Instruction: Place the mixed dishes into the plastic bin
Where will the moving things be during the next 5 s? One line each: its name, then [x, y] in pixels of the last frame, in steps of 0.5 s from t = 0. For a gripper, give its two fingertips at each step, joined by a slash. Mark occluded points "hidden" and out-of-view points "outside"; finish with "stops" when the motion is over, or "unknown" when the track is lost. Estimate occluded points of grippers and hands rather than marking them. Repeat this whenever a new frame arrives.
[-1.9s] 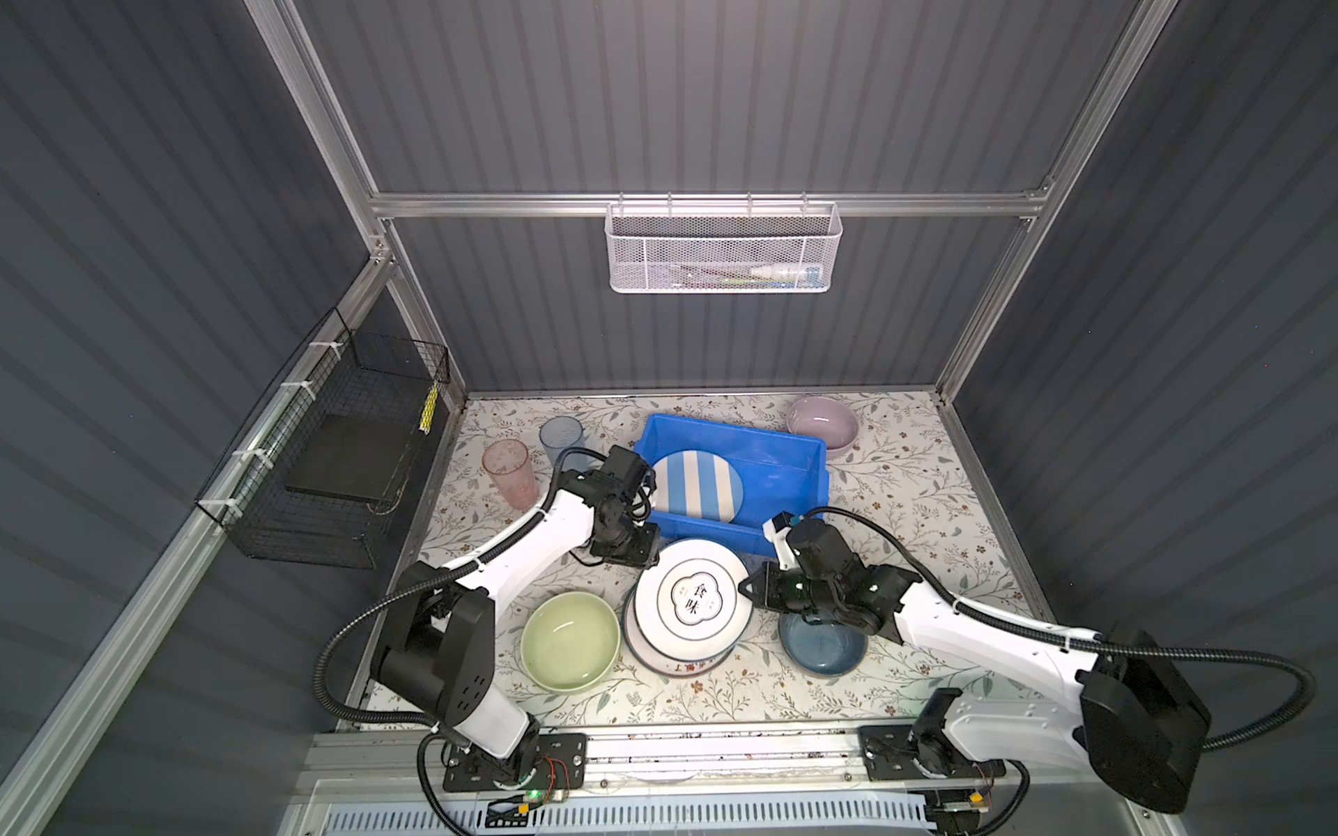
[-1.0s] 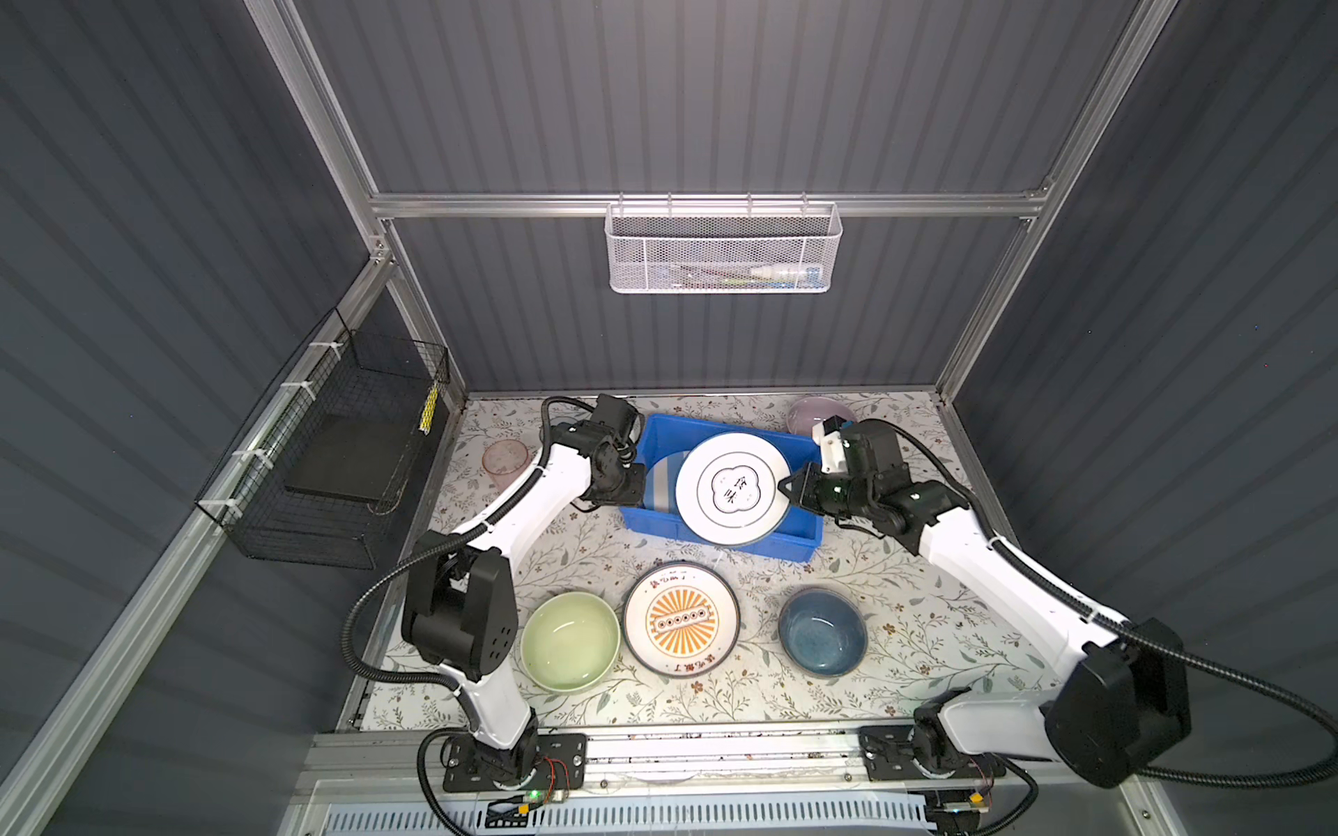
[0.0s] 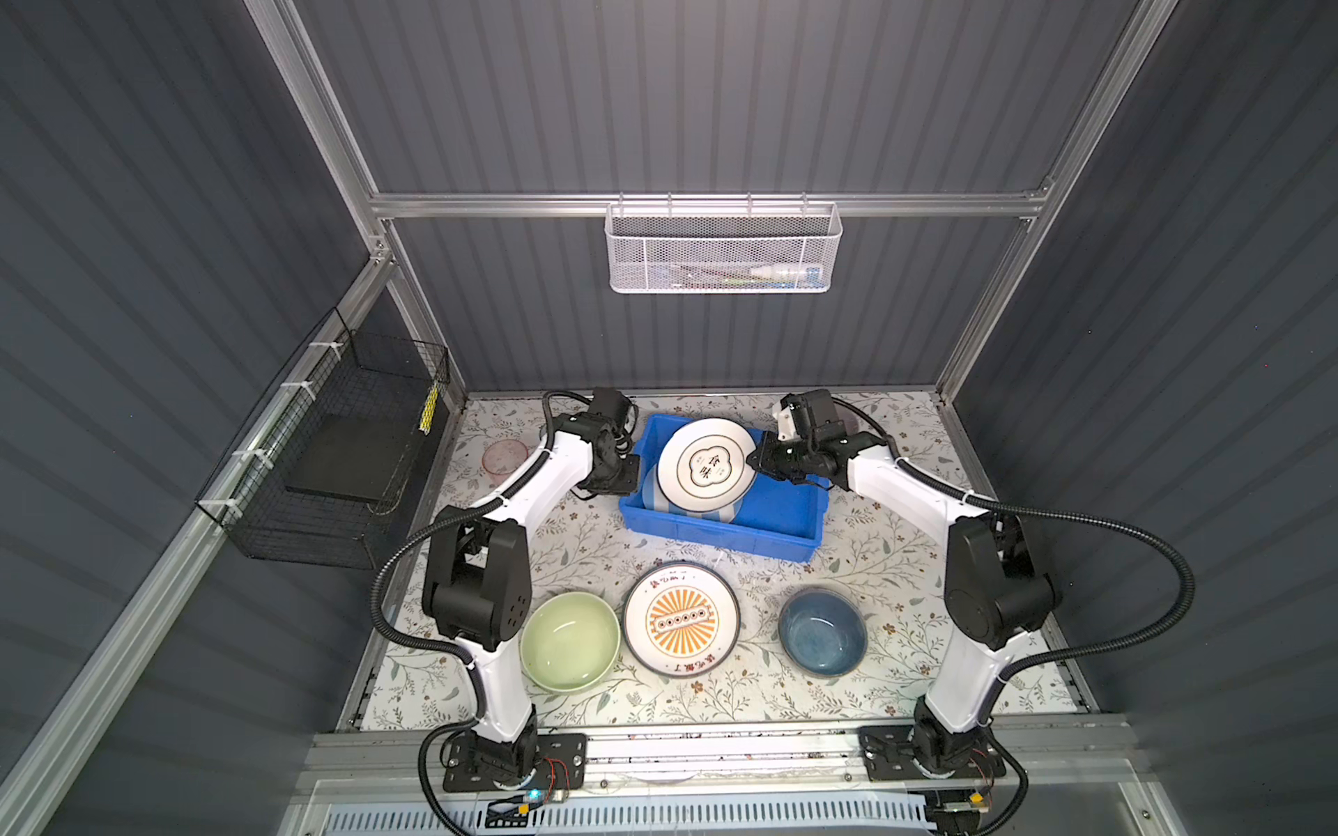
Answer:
white plate with black emblem: [707, 464] [702, 470] [696, 470] [698, 479] stops
robot's left gripper: [618, 487]/[628, 488] [623, 496]/[631, 496] [625, 496]/[630, 497] [626, 496]/[631, 497] [626, 497]/[631, 497] [626, 497]/[631, 497] [627, 497]/[632, 497] [627, 497]/[632, 497] [621, 494]/[634, 495] [611, 513]/[635, 514] [622, 558]/[641, 559]
robot's right gripper: [748, 460]/[749, 460] [741, 465]/[742, 466] [735, 467]/[736, 468] [732, 471]/[736, 473] [731, 478]/[742, 482] [731, 486]/[745, 491] [725, 488]/[744, 491] [718, 492]/[739, 495] [726, 490]/[752, 492] [750, 491]/[777, 494] [742, 557]/[766, 558]

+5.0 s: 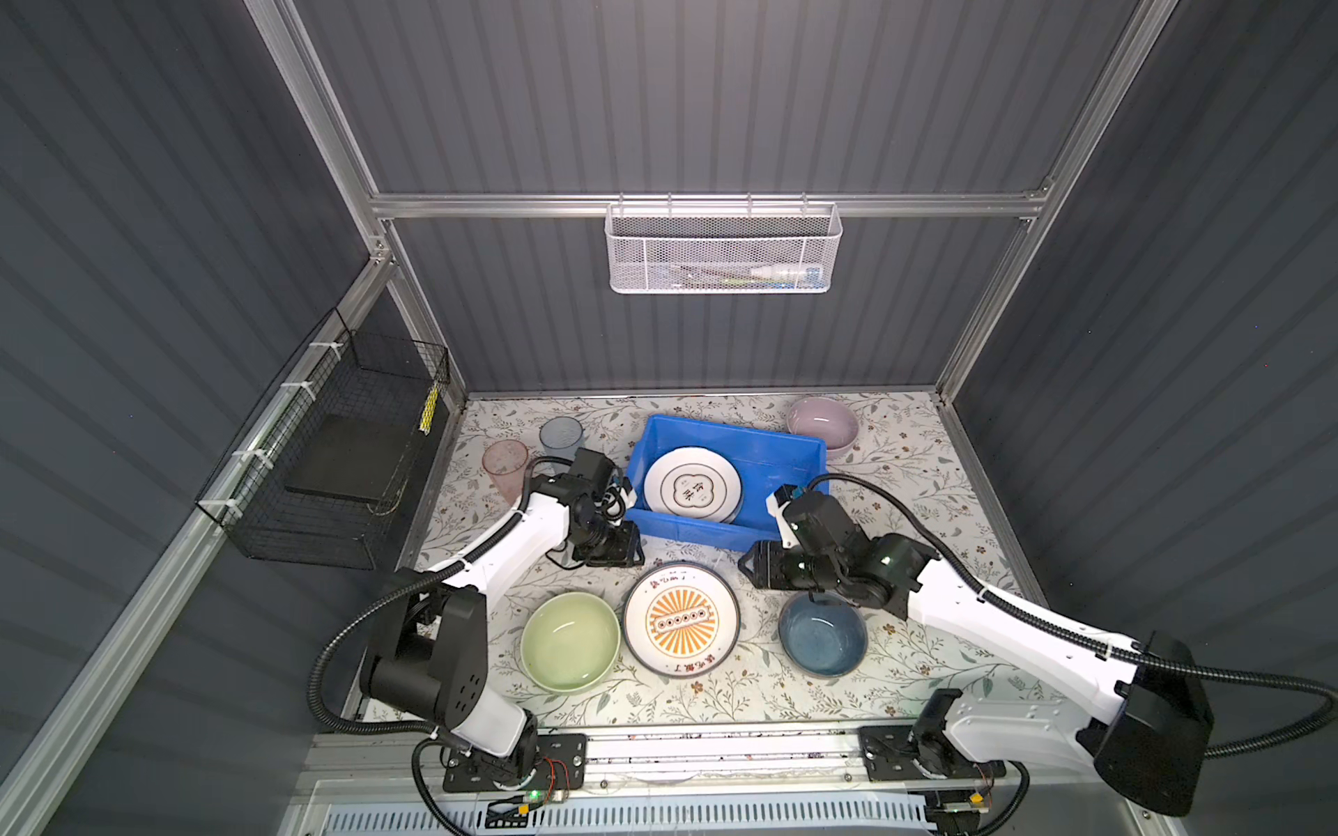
robot's left gripper: [624, 561]/[643, 561] [636, 576]/[651, 579] [633, 582]/[643, 584] [634, 584]/[642, 585] [634, 584]/[640, 585] [635, 584]/[641, 585] stops
robot's right gripper: [741, 563]/[765, 564] [733, 619]/[756, 619] [727, 631]/[750, 631] [720, 631]/[739, 631] [720, 630]/[738, 631] [725, 624]/[739, 627] [727, 611]/[740, 614] [729, 601]/[741, 603] [728, 587]/[739, 587] stops

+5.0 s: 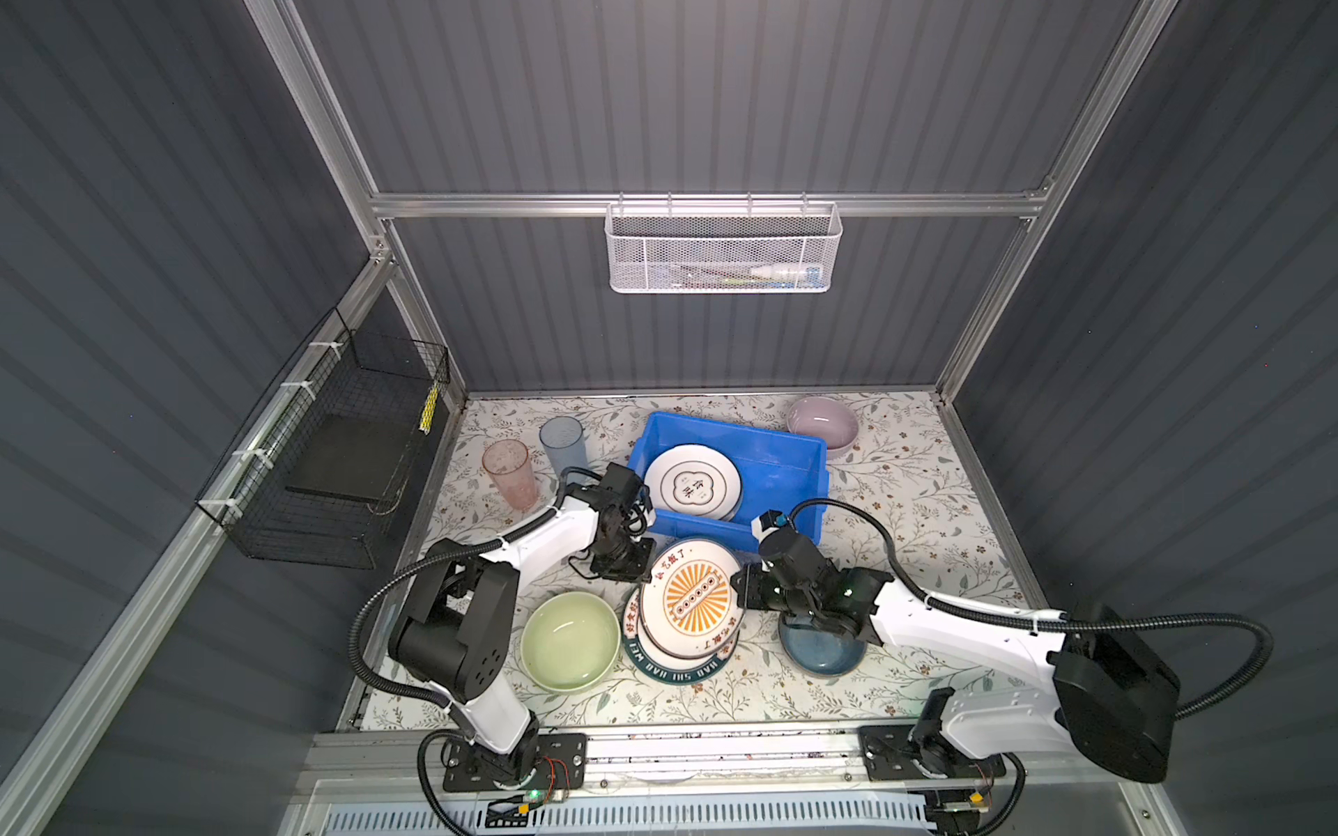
orange sunburst plate: [692, 598] [696, 587] [719, 561] [719, 521] [715, 480] [708, 471] [702, 475] [700, 480] stops
robot's left gripper: [643, 579]/[651, 580] [643, 554]/[661, 556] [616, 518]/[640, 520] [610, 485]/[632, 485] [614, 476]/[632, 477] [620, 484]/[635, 486] [624, 489]/[632, 490] stops
robot's right gripper: [732, 581]/[734, 581] [738, 572]/[739, 572] [762, 546]/[763, 547] [772, 503]/[773, 503] [755, 471]/[756, 471] [745, 459]/[746, 460] [737, 468]/[739, 469] [729, 468]/[733, 470] [725, 472]/[738, 477] stops

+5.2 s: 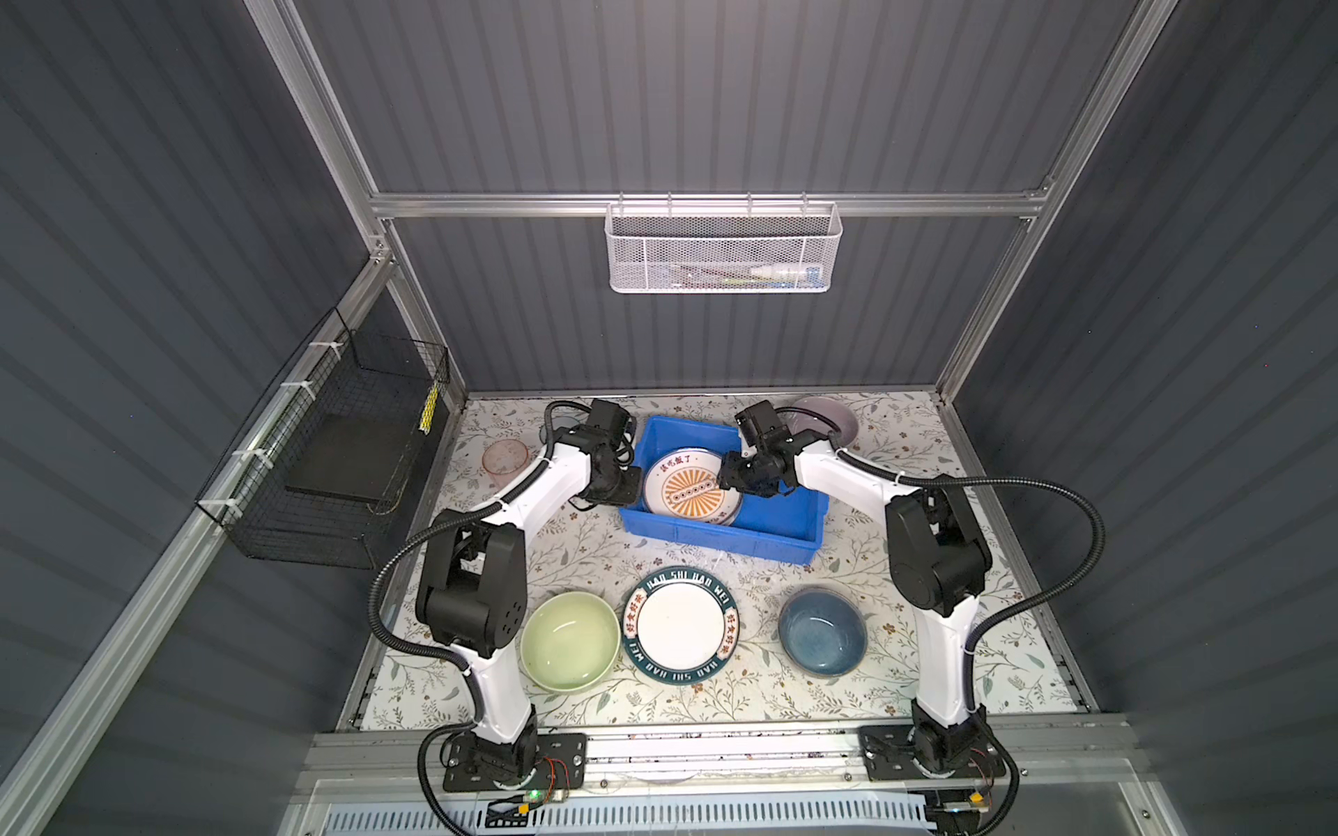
robot's left gripper: [625, 497]/[630, 498] [625, 497]/[630, 498] [625, 498]/[630, 499] [626, 498]/[630, 499] [616, 494]/[637, 497] [607, 507]/[635, 513] [621, 556]/[643, 563] [626, 575]/[644, 581] [629, 582]/[642, 586] stops
robot's right gripper: [717, 481]/[742, 485] [715, 491]/[742, 493] [711, 493]/[739, 495] [711, 492]/[742, 494] [731, 478]/[763, 480] [737, 529]/[768, 531] [735, 618]/[764, 620] [712, 633]/[740, 636] [713, 640]/[740, 642] [716, 644]/[739, 646] [718, 635]/[734, 637]

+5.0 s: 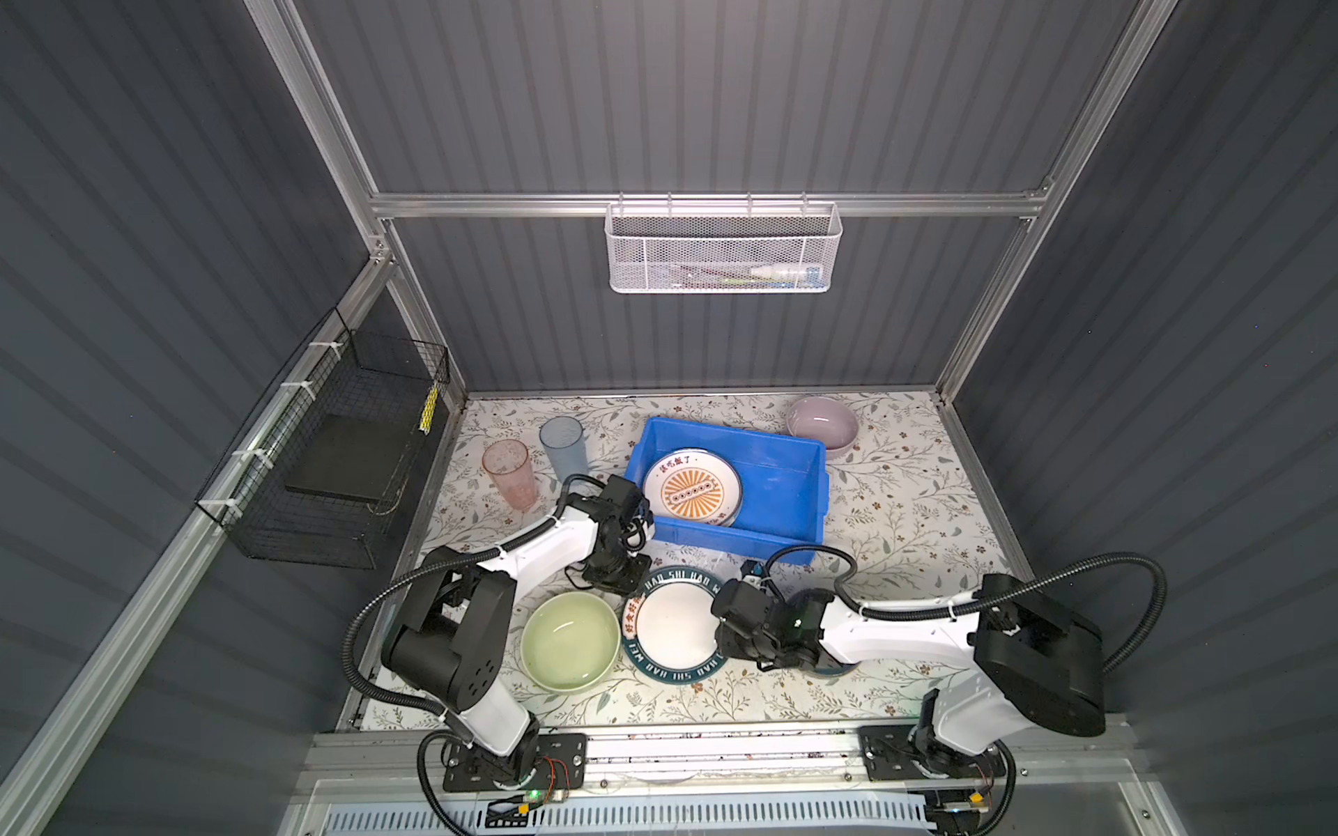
plate with green lettered rim: [677, 625] [675, 621] [688, 613] [723, 608] [748, 598] [742, 514] [733, 485] [715, 466] [698, 481] stops
robot's left gripper: [631, 591]/[641, 594] [626, 593]/[636, 596] [633, 584]/[644, 588] [640, 550]/[656, 554] [618, 524]/[645, 527] [603, 503]/[633, 504] [615, 487]/[633, 490] stops
robot's right gripper: [718, 635]/[734, 637] [722, 624]/[729, 626] [729, 611]/[732, 612] [771, 598]/[772, 598] [799, 584]/[800, 584] [794, 508]/[795, 508] [779, 471]/[780, 471] [759, 464]/[760, 464] [742, 475]/[743, 476] [735, 480]/[736, 480] [731, 477]/[738, 480]

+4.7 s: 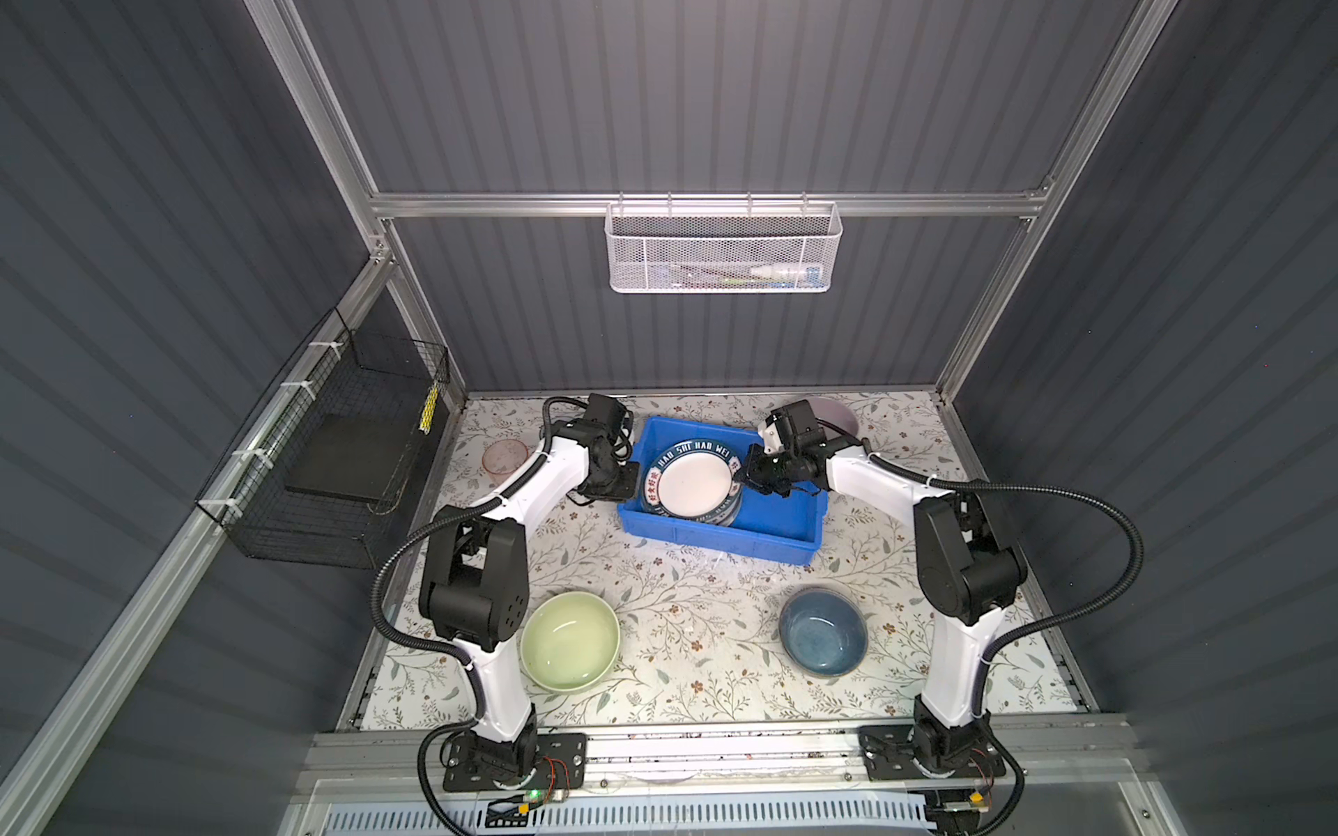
robot's right gripper: [734, 478]/[736, 479] [731, 479]/[741, 483] [730, 483]/[744, 487] [724, 488]/[741, 492] [718, 489]/[736, 492] [724, 483]/[744, 486] [723, 487]/[744, 490] [719, 489]/[740, 492] [739, 462]/[764, 465] [782, 443]/[812, 449] [826, 438]/[855, 449]

